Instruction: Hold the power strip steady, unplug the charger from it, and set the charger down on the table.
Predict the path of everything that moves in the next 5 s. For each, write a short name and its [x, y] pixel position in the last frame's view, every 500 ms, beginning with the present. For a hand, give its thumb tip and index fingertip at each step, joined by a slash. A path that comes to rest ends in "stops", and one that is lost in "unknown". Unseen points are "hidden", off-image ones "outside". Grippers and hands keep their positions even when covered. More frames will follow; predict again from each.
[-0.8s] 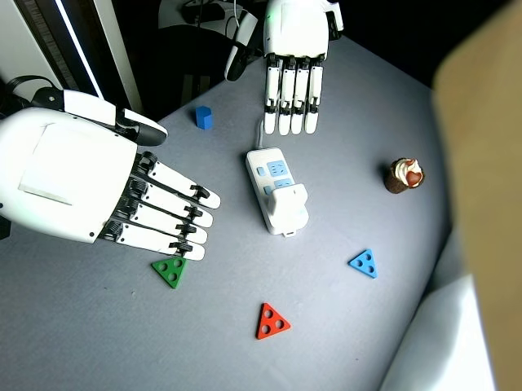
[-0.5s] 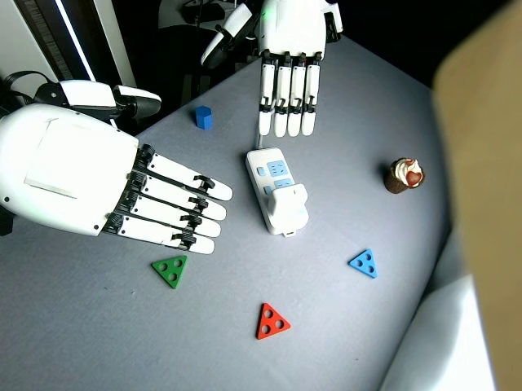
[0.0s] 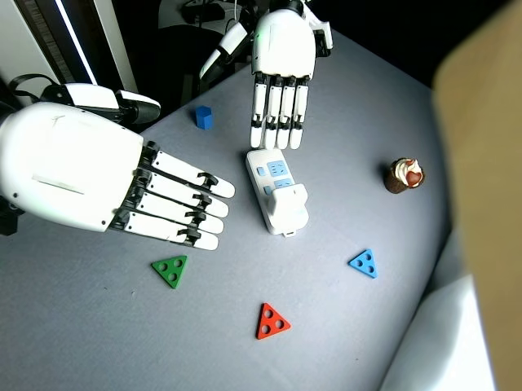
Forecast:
left robot hand: [156, 112]/[232, 191] [147, 163]/[222, 210] [156, 167]/[234, 206] [169, 160]/[250, 197] [187, 170]/[265, 215] [217, 173]/[279, 226] [239, 176]/[293, 223] [256, 185]/[311, 219] [273, 194]/[329, 214] [275, 198]/[312, 209] [275, 199]/[305, 206]
right robot hand: [203, 79]/[254, 145] [205, 95]/[250, 159] [205, 105]/[248, 168] [205, 113]/[246, 175] stops

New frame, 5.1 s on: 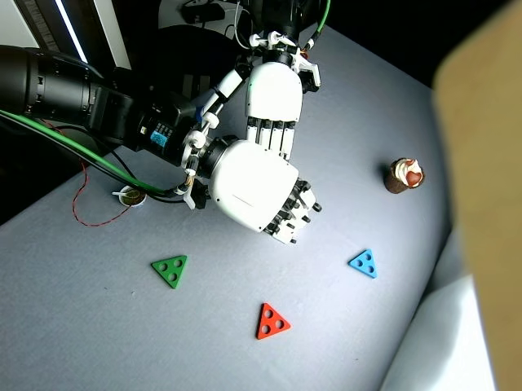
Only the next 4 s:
white charger: hidden hidden hidden [216, 218] [225, 247] [236, 258] stops
left robot hand: [275, 199]/[304, 205] [263, 178]/[304, 180] [223, 197]/[262, 187] [195, 212]/[244, 188] [177, 198]/[254, 168] [157, 155]/[244, 147] [166, 141]/[241, 175] [166, 130]/[234, 176] [168, 128]/[231, 177]
right robot hand: [205, 116]/[245, 177] [205, 116]/[245, 177] [204, 116]/[245, 177] [204, 116]/[245, 177] [204, 116]/[246, 176] [205, 116]/[246, 176] [210, 108]/[254, 169] [217, 97]/[271, 162] [215, 89]/[271, 156]

